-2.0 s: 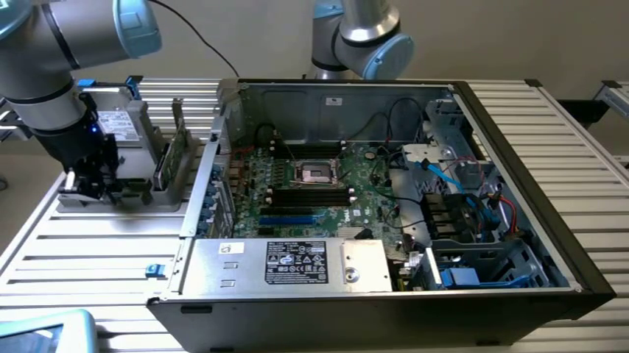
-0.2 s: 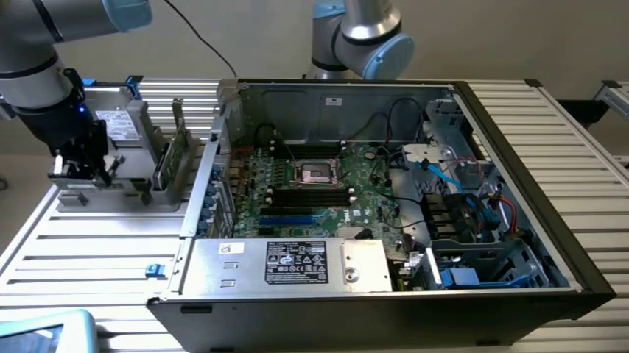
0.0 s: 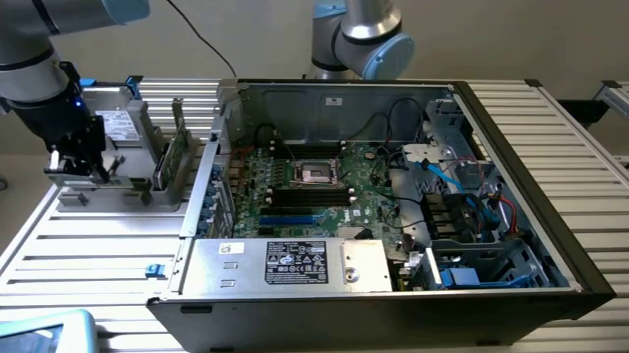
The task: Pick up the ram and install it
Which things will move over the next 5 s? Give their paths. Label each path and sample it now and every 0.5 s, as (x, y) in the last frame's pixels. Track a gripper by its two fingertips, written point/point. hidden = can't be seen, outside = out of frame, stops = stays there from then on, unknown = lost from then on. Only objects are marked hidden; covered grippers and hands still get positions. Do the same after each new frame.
green RAM stick: (91, 180) (84, 171) (78, 162) (72, 154) (73, 145) (78, 136) (87, 127) (97, 119) (106, 110) (118, 102) (136, 101)
gripper: (102, 180)/(101, 181) (96, 170)/(95, 172) (89, 161)/(88, 163) (84, 152)/(83, 154) (85, 143)/(84, 145) (89, 133)/(88, 135) (96, 123)/(95, 124) (106, 113)/(105, 115) (120, 106)/(119, 108) (134, 100)/(133, 101) (152, 98)/(151, 100)

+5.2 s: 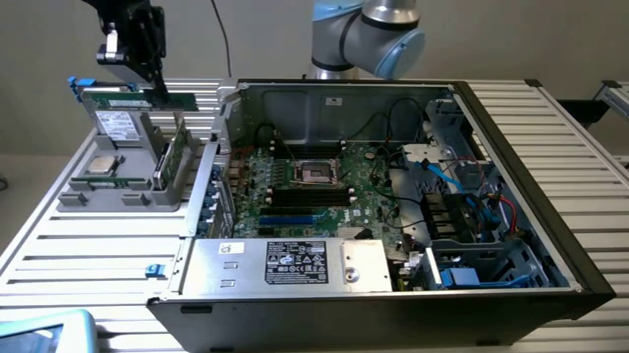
green RAM stick: (143, 101) (162, 101) (179, 101) (197, 101) (214, 101) (232, 101) (250, 101) (260, 101) (271, 100) (282, 100) (291, 104)
gripper: (159, 98)/(158, 100) (177, 98)/(176, 100) (194, 98)/(194, 100) (212, 98)/(212, 100) (230, 98)/(229, 100) (247, 98)/(247, 99) (265, 98)/(264, 100) (277, 97)/(277, 98) (287, 96)/(287, 97) (296, 97)/(296, 98) (308, 101)/(308, 102)

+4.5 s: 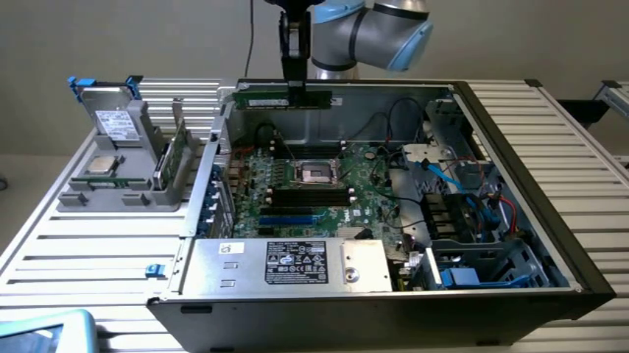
green RAM stick: (282, 100) (291, 104) (300, 108) (302, 110) (303, 111) (303, 112) (303, 113) (306, 116) (307, 119) (308, 124) (308, 128)
gripper: (296, 97)/(296, 98) (308, 101)/(308, 102) (314, 105)/(314, 106) (315, 109)/(315, 110) (316, 110)/(316, 111) (316, 110)/(316, 111) (316, 110)/(316, 111) (318, 112)/(318, 113) (320, 116)/(320, 117) (321, 121)/(321, 122) (320, 125)/(320, 126)

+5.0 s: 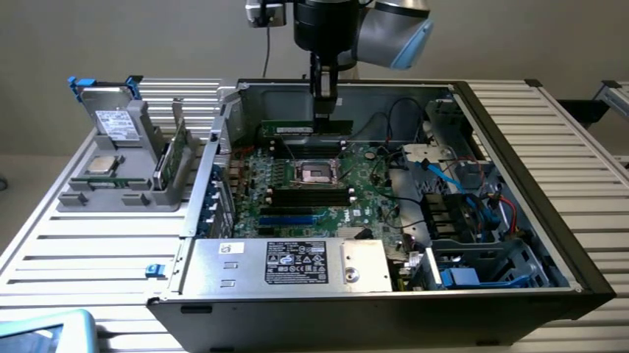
green RAM stick: (308, 128) (308, 129) (309, 131) (310, 134) (310, 139) (311, 145) (312, 151) (313, 156) (313, 160) (313, 164) (313, 168)
gripper: (320, 125)/(320, 126) (320, 125)/(320, 127) (321, 128)/(321, 129) (323, 131)/(323, 133) (323, 136)/(323, 138) (324, 143)/(324, 144) (324, 149)/(324, 150) (324, 154)/(324, 156) (324, 159)/(324, 160) (324, 162)/(324, 164) (325, 166)/(325, 167)

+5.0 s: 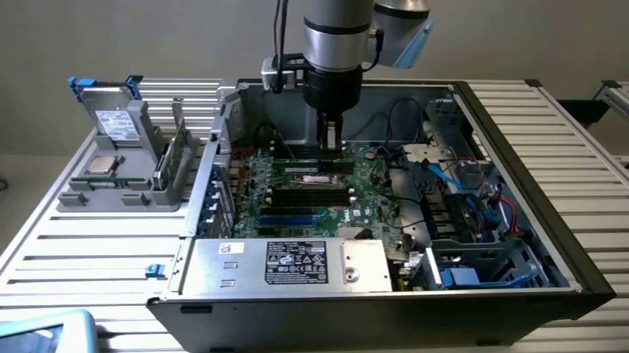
green RAM stick: (313, 168) (313, 171) (313, 174) (313, 176) (313, 178) (313, 180) (313, 182) (313, 185) (312, 187) stops
gripper: (325, 166)/(325, 167) (325, 169)/(325, 170) (324, 172)/(324, 173) (324, 175)/(324, 176) (323, 176)/(323, 178) (324, 178)/(324, 180) (324, 180)/(324, 181) (324, 183)/(324, 184) (323, 185)/(323, 186) stops

